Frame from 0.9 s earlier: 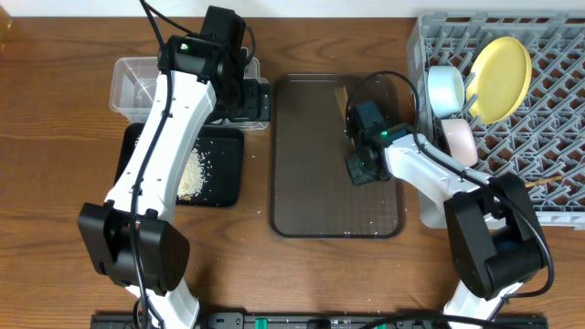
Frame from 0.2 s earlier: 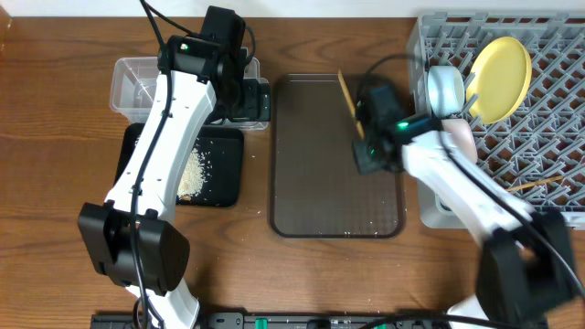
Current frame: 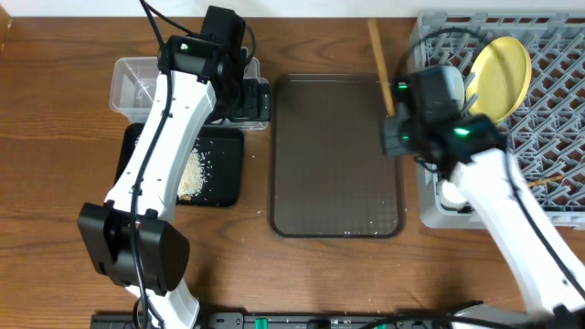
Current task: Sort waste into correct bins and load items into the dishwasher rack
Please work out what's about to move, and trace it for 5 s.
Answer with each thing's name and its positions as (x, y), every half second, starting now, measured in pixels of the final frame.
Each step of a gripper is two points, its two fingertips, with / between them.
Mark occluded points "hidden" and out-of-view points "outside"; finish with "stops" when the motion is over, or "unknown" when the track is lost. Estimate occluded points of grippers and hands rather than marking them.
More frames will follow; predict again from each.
wooden chopstick: (382, 70) (547, 139) (534, 158) (521, 178) hidden hidden hidden (518, 182) stops
robot's left gripper: (221, 112)/(264, 112) (221, 112)/(264, 112) (221, 112)/(264, 112) (221, 112)/(264, 112) (221, 112)/(264, 112) (221, 112)/(264, 112) (221, 112)/(264, 112) (221, 112)/(264, 112) (221, 112)/(264, 112) (221, 112)/(264, 112) (214, 96)/(259, 96)
robot's right gripper: (396, 130)/(396, 130) (508, 166)/(508, 166) (499, 182)/(500, 184) (481, 153)/(500, 177) (437, 136)/(484, 142) (420, 181)/(469, 176) (432, 158)/(485, 151) (414, 195)/(462, 187) stops

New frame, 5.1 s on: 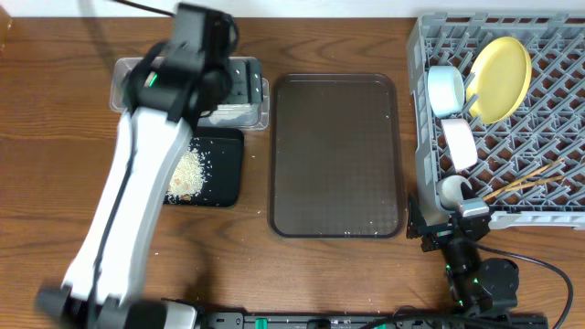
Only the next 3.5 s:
robot's left gripper: (208, 74)/(256, 75) (154, 117)/(207, 119) (158, 176)/(205, 176) (162, 186)/(209, 187) stops

